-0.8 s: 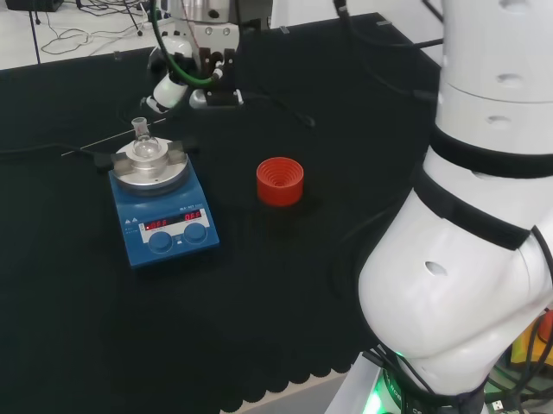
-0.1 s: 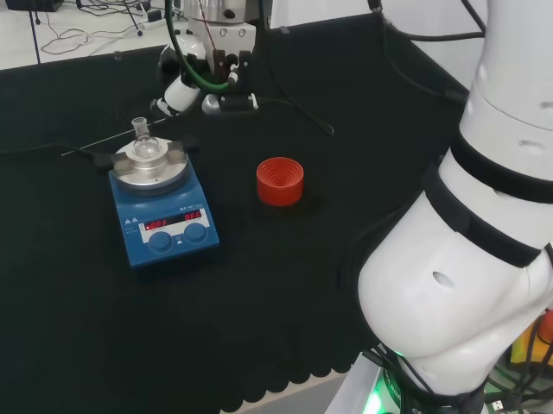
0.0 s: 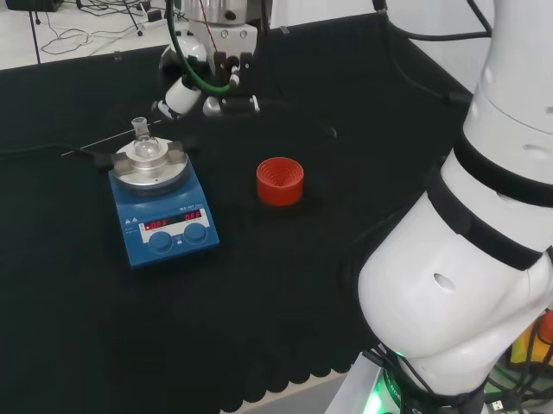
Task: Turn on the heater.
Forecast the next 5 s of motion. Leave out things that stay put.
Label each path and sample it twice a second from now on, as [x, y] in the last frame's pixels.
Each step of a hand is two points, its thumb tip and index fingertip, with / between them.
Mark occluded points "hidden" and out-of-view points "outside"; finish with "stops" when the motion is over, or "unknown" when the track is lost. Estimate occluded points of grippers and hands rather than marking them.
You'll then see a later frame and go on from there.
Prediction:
five-fingered robot hand: [155, 110]/[165, 81] [189, 173]/[189, 148] [205, 204]/[200, 179] [194, 217]/[185, 192] [184, 231]/[171, 206] [177, 240]/[163, 215] [179, 241]/[165, 218] [180, 247]/[166, 226] [174, 251]/[160, 230] [174, 253]/[160, 233] [173, 254]/[159, 236]

